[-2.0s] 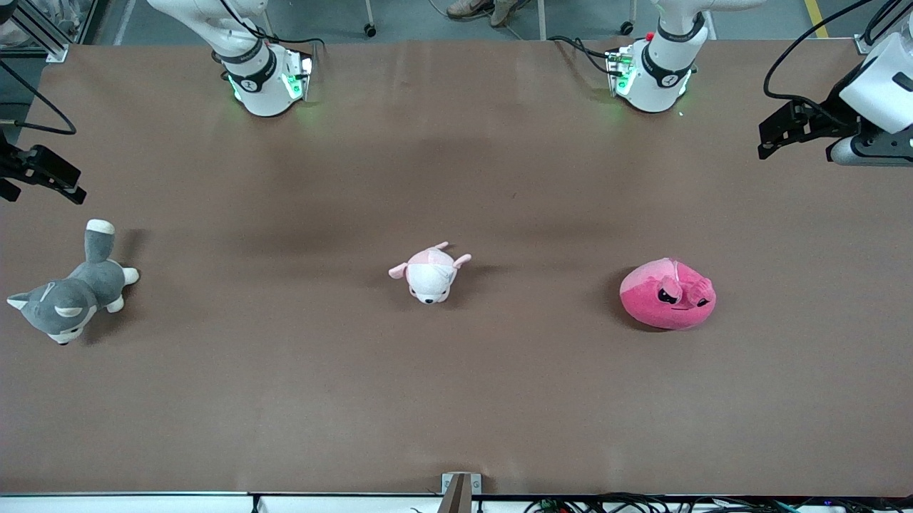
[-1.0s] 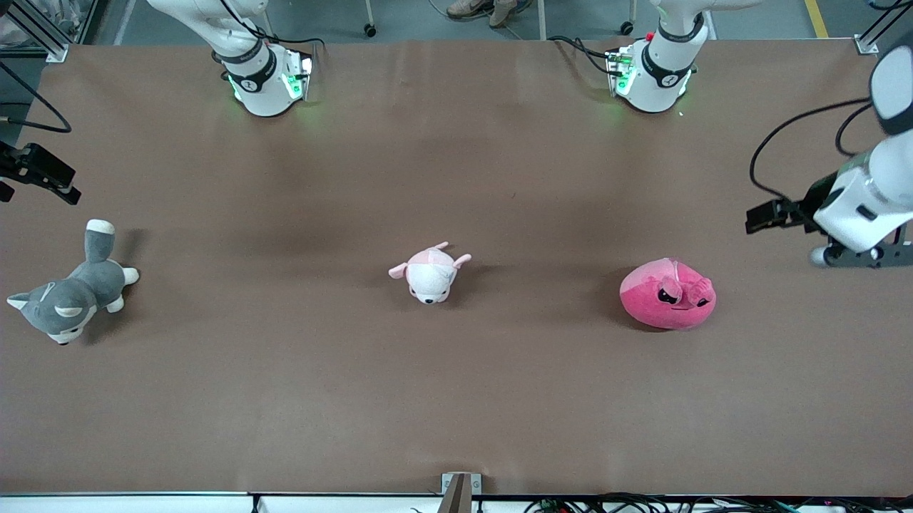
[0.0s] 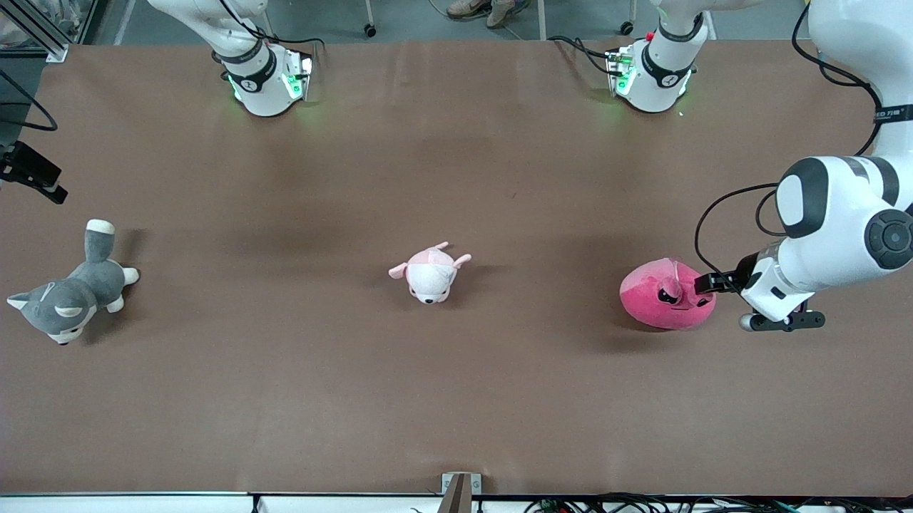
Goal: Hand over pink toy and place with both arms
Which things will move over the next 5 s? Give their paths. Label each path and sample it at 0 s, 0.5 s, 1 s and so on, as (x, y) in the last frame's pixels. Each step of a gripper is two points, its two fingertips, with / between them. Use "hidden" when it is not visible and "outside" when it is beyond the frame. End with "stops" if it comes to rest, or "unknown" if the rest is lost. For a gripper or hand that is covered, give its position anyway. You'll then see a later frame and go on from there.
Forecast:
round bright pink plush toy: (668, 294) (670, 295) (661, 291) (620, 272) (547, 247) (447, 218) (373, 205) stops
robot's left gripper: (699, 291)/(732, 289) (702, 291)/(713, 290) (701, 291)/(706, 290) (650, 257)/(655, 257) (555, 219)/(560, 219) (445, 190)/(449, 190) (377, 177)/(381, 176) (369, 172)/(373, 172) stops
robot's right gripper: outside/(61, 199) outside/(62, 200) (1, 196)/(63, 200) (13, 198)/(74, 201) (48, 194)/(101, 194) (120, 189)/(161, 177) (226, 206)/(257, 189) (271, 207)/(299, 190) (291, 198)/(320, 181) (300, 193)/(330, 176) (313, 191)/(343, 173)

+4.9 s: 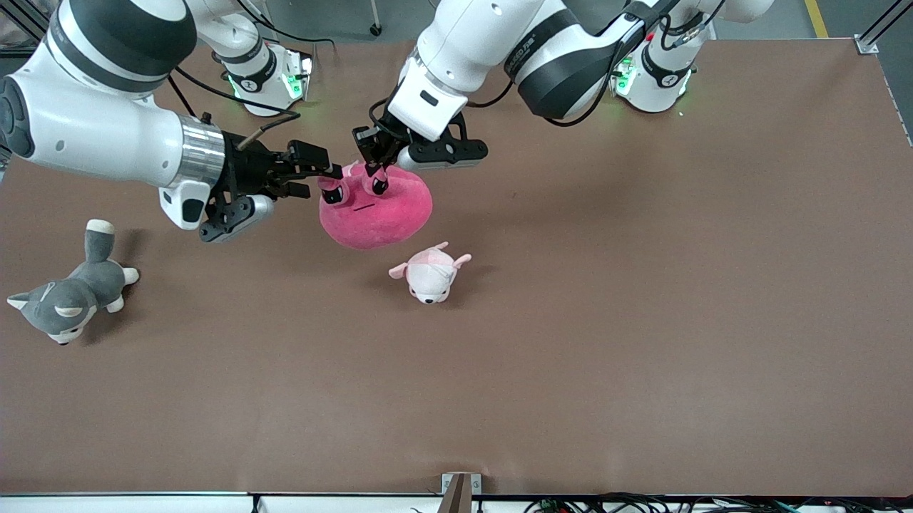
round bright pink plush toy: (375, 205) (375, 205) (381, 204) (378, 204) (363, 205) (344, 209) (227, 252) (221, 275) (232, 285) (244, 285) (248, 285)
robot's left gripper: (368, 172)/(372, 172) (368, 172)/(372, 172) (368, 172)/(372, 172) (368, 172)/(372, 172) (360, 173)/(379, 171) (415, 213)/(463, 203) (570, 265)/(620, 252) (686, 270)/(739, 261) (728, 247)/(783, 238) (766, 213)/(828, 207) (751, 173)/(814, 171)
robot's right gripper: (311, 191)/(341, 173) (321, 194)/(346, 180) (333, 189)/(338, 186) (333, 186)/(337, 184) (317, 181)/(321, 179) (295, 190)/(299, 188) (205, 226)/(209, 225) (191, 263)/(194, 262) (200, 272)/(203, 271) (208, 274)/(211, 274) (213, 275)/(215, 274)

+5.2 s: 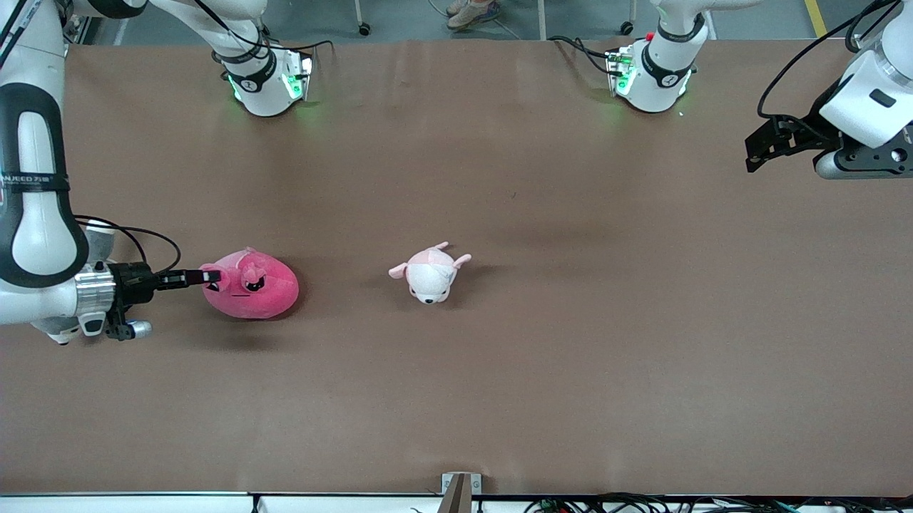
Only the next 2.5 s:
robot's right gripper: (216, 275)/(218, 275) (205, 283)/(215, 282) (139, 293)/(170, 292) (56, 264)/(109, 264) outside/(62, 243) outside/(56, 223)

